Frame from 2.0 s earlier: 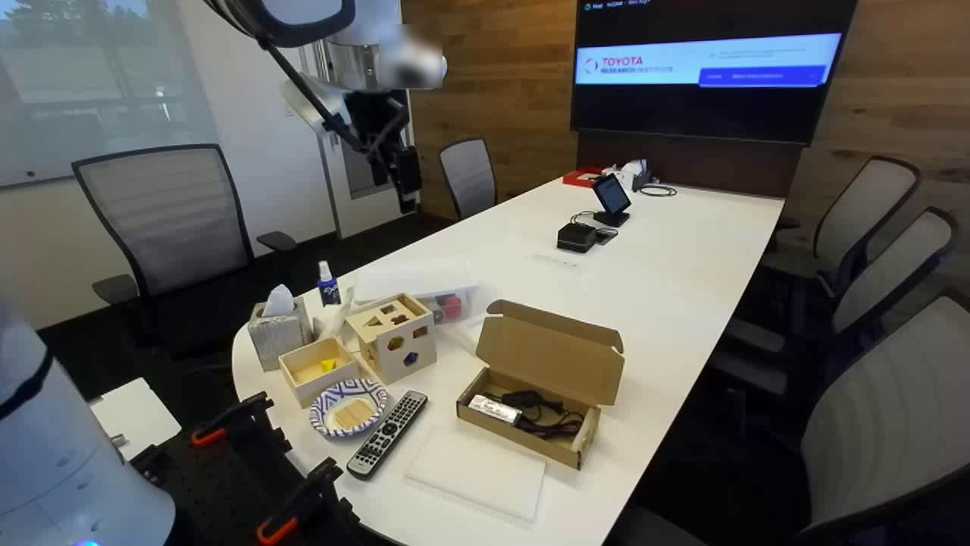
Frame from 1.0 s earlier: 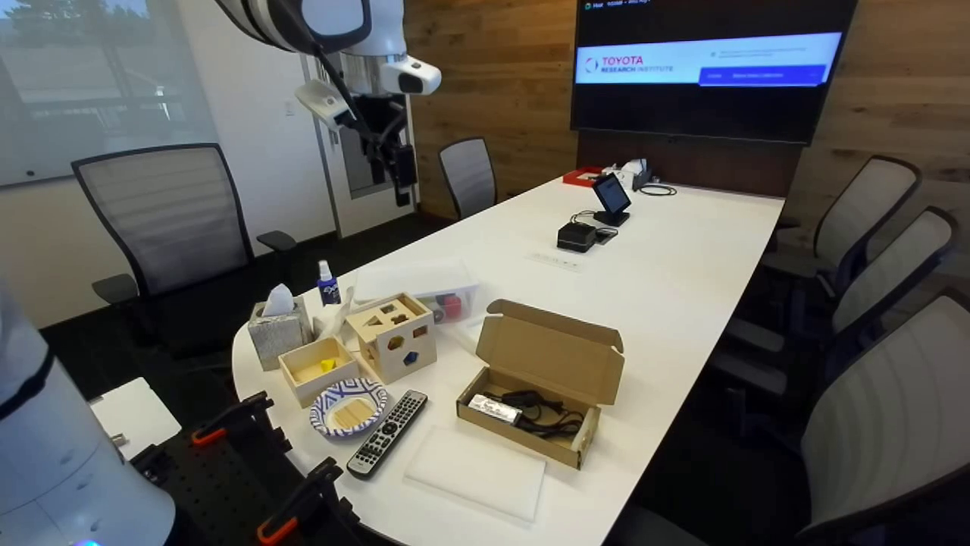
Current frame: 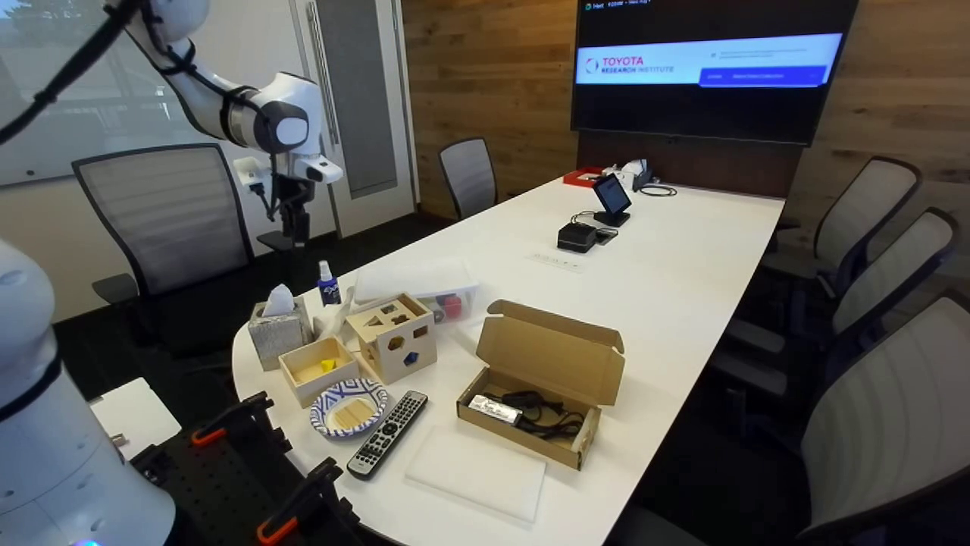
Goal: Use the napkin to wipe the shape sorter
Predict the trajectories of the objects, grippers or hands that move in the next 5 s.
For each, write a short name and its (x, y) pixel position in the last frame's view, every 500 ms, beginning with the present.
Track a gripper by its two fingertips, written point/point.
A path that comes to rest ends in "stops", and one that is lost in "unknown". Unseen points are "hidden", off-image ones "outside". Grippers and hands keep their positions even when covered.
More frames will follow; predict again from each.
white tissue napkin: (279, 303) (279, 303) (279, 303) (279, 303) (281, 301) (292, 294) (313, 275) (334, 257) (376, 261) (379, 297) (384, 316)
grey tissue box: (282, 334) (282, 334) (282, 334) (282, 334) (285, 333) (293, 330) (305, 326) (317, 322) stops
gripper: (299, 254)/(289, 236) (286, 288)/(281, 269) (287, 298)/(284, 280) (289, 298)/(289, 290) (291, 294)/(291, 294) (302, 281)/(302, 281) (313, 252)/(313, 252) (335, 226)/(335, 225) (378, 221)/(378, 220) (370, 261)/(371, 261) (386, 283)/(386, 283)

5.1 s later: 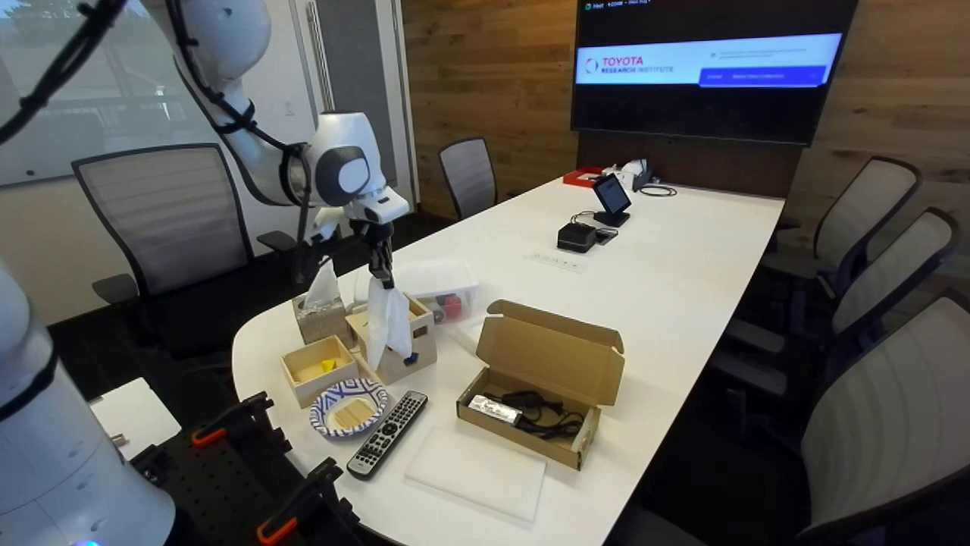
white tissue napkin: (386, 320) (385, 307) (373, 317) (362, 335) (368, 337) (385, 337) (402, 329) (414, 314) (412, 308) (407, 312) (406, 323)
gripper: (390, 286)/(390, 286) (386, 278)/(386, 278) (358, 289)/(358, 289) (365, 312)/(365, 312) (381, 314)/(381, 313) (398, 307)/(398, 307) (413, 307)/(413, 307) (413, 300)/(413, 299) (405, 296)/(405, 296) (401, 302)/(401, 301) (400, 308)/(400, 308)

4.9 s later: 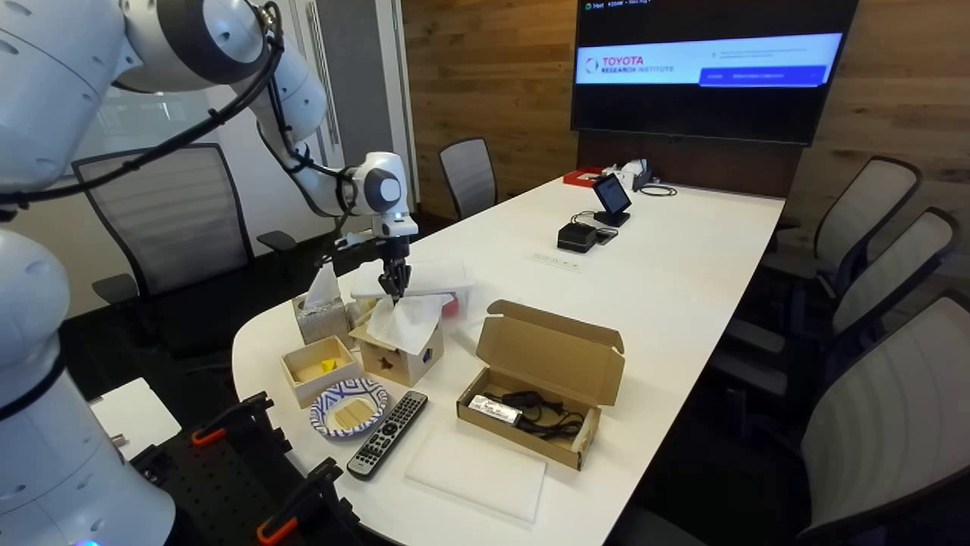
white tissue napkin: (406, 322) (404, 334) (402, 338) (413, 328) (401, 326) (393, 325) (394, 321) (394, 311) (390, 313) (385, 316) (383, 319)
gripper: (400, 308)/(400, 307) (399, 315)/(400, 314) (413, 320)/(413, 320) (423, 312)/(424, 311) (402, 311)/(402, 311) (397, 311)/(398, 311) (402, 297)/(402, 297) (387, 294)/(387, 294) (377, 305)/(377, 304) stops

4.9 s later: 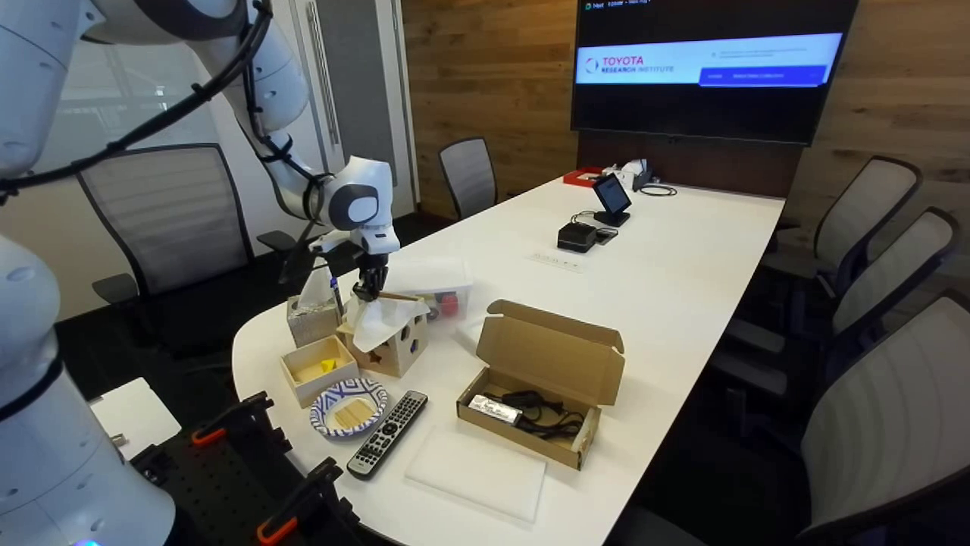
white tissue napkin: (383, 318) (382, 325) (376, 337) (370, 343) (361, 353) (370, 340) (381, 312) (389, 285) (366, 283) (354, 284) (352, 290)
gripper: (373, 310)/(373, 310) (369, 314)/(369, 314) (371, 322)/(371, 322) (370, 326)/(370, 325) (381, 326)/(381, 326) (396, 310)/(396, 310) (403, 283)/(403, 283) (384, 257)/(383, 257) (351, 253)/(351, 253) (341, 259)/(341, 258) (337, 273)/(336, 272)

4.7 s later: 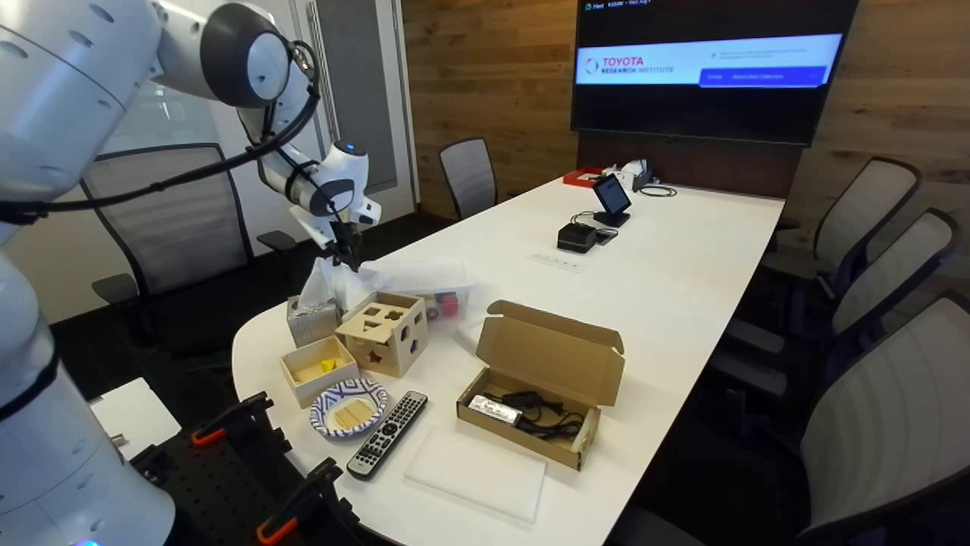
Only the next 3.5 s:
gripper: (338, 263)/(338, 263) (338, 277)/(338, 277) (357, 291)/(357, 290) (349, 289)/(349, 289) (357, 286)/(351, 278) (373, 276)/(360, 261) (395, 262)/(386, 250) (388, 253)/(382, 241)

